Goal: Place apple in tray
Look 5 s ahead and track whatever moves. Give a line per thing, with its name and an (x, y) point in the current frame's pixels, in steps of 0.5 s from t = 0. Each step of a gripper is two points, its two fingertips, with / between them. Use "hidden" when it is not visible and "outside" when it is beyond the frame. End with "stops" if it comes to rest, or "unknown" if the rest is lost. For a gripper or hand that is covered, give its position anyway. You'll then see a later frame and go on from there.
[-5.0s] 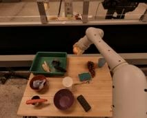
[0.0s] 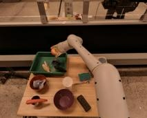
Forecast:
red-yellow apple: (54, 51) (54, 51) (54, 51) (54, 52) (51, 54) (41, 60) (42, 60) (43, 59) stops
robot's right gripper: (54, 52)/(53, 50) (54, 53)/(52, 49) (54, 54)/(51, 48) (56, 56)/(49, 45) stops

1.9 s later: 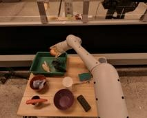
red-yellow apple: (54, 52) (40, 59) (42, 60) (43, 59) stops

